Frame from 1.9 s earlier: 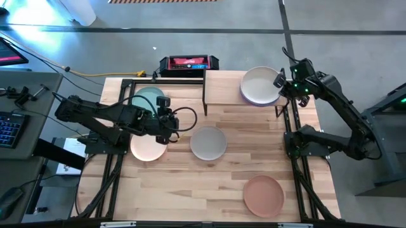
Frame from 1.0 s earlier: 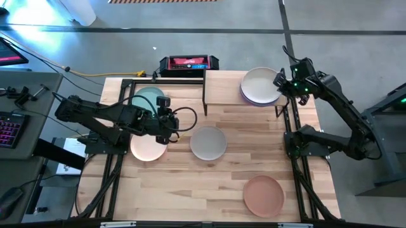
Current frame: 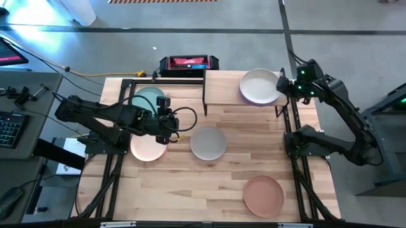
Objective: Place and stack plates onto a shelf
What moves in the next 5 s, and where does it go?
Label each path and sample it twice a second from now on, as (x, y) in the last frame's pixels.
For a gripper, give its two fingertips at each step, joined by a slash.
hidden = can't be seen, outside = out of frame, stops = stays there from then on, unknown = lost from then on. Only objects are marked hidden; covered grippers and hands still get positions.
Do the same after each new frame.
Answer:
robot's left gripper: (177, 113)/(176, 119) (177, 113)/(176, 119) (177, 113)/(176, 119) (177, 114)/(176, 119) (177, 114)/(176, 119) (177, 114)/(176, 119) (177, 114)/(176, 119) (177, 114)/(176, 119) (179, 114)/(176, 118) (181, 117)/(179, 122) (181, 125)/(180, 131)
robot's right gripper: (277, 89)/(283, 93) (268, 92)/(273, 94) (255, 97)/(259, 98) (242, 103)/(248, 104) (236, 103)/(242, 104) (239, 101)/(246, 103) (243, 99)/(250, 101) (243, 101)/(251, 102) (235, 117)/(242, 118) (231, 135)/(238, 134) (219, 141)/(226, 141)

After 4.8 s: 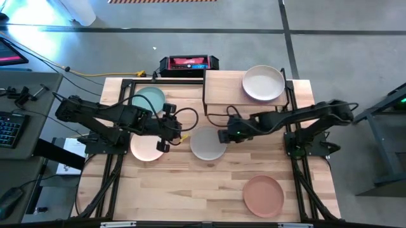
grey plate: (208, 143) (208, 143) (208, 143) (208, 143) (209, 143) (209, 143) (210, 145) (212, 144) (215, 134) (219, 109) (222, 90)
robot's left gripper: (182, 124)/(181, 130) (177, 126)/(176, 132) (167, 126)/(167, 132) stops
robot's right gripper: (220, 140)/(227, 139) (219, 143)/(226, 142) (221, 144)/(228, 144) (222, 145)/(228, 145) (224, 142)/(227, 143) (224, 143)/(226, 143) (227, 145)/(227, 145) (230, 141)/(230, 141) (232, 136)/(232, 136) (236, 109)/(236, 109) (241, 92)/(241, 92)

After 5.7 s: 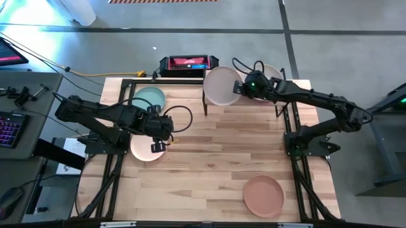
robot's left gripper: (167, 127)/(167, 132) (167, 127)/(167, 132) (167, 127)/(167, 132) (167, 127)/(167, 132) (166, 127)/(167, 132) (165, 128)/(167, 133) (165, 131)/(168, 136) (166, 130)/(170, 133) (166, 132)/(169, 136) (164, 141)/(168, 144) (164, 148)/(168, 151)
robot's right gripper: (240, 89)/(240, 89) (242, 87)/(242, 87) (243, 87)/(243, 87) (242, 86)/(244, 87) (236, 82)/(237, 83) (224, 89)/(224, 90) (225, 108)/(225, 108) (226, 123)/(226, 122) (228, 127)/(228, 126) stops

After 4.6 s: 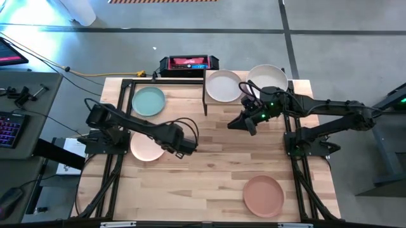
light pink plate: (148, 144) (148, 144) (148, 144) (148, 144) (148, 144) (156, 136) (163, 129) (174, 120) (186, 110) (197, 103) (201, 103)
robot's left gripper: (164, 142)/(168, 145) (164, 150)/(168, 153) (159, 153)/(163, 156) (157, 154)/(161, 157) (160, 156)/(160, 157) (164, 156)/(164, 156) (166, 149)/(166, 149) (171, 137)/(171, 137) (180, 125)/(180, 125) (186, 119)/(186, 119) (189, 119)/(189, 119)
robot's right gripper: (228, 127)/(228, 126) (229, 128)/(229, 127) (229, 126)/(229, 125) (229, 126)/(229, 125) (228, 126)/(229, 125) (228, 126)/(229, 125) (228, 124)/(228, 122) (227, 108)/(227, 107) (228, 87)/(229, 86) (231, 73)/(233, 71) (225, 87)/(228, 85)

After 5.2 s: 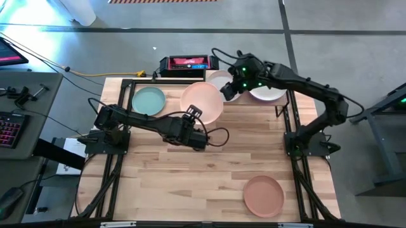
light pink plate: (202, 103) (202, 103) (203, 101) (204, 99) (204, 96) (215, 84) (224, 76) (225, 82) stops
robot's left gripper: (189, 118)/(189, 118) (190, 118)/(190, 119) (191, 118)/(191, 119) (191, 119)/(189, 123) (182, 112)/(182, 118) (171, 110)/(171, 116) (169, 109)/(170, 115) (169, 103)/(170, 110) (168, 99)/(170, 105) stops
robot's right gripper: (221, 91)/(224, 89) (218, 97)/(220, 95) (220, 95)/(220, 95) (221, 94)/(221, 94) (222, 90)/(222, 90) (230, 79)/(230, 79) (239, 74)/(239, 74) (241, 78)/(241, 78) (241, 76)/(241, 76) (239, 75)/(239, 75) (241, 79)/(241, 79)

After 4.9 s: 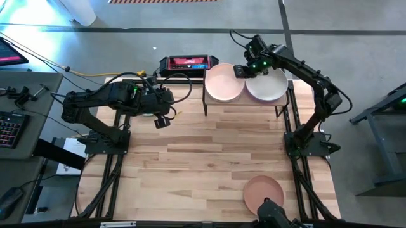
robot's left gripper: (168, 96)/(170, 103) (168, 97)/(170, 103) (168, 97)/(170, 103) (168, 97)/(170, 103) (168, 97)/(170, 103) (168, 97)/(170, 103) (168, 97)/(170, 103) (169, 97)/(171, 103) (174, 101)/(175, 107) stops
robot's right gripper: (240, 77)/(240, 77) (240, 79)/(240, 79) (241, 78)/(241, 78) (240, 78)/(242, 78) (237, 78)/(244, 77) (233, 78)/(238, 77) (232, 109)/(235, 105) (249, 140)/(250, 131) (256, 162)/(257, 153) (256, 175)/(256, 166) (257, 179)/(256, 170)

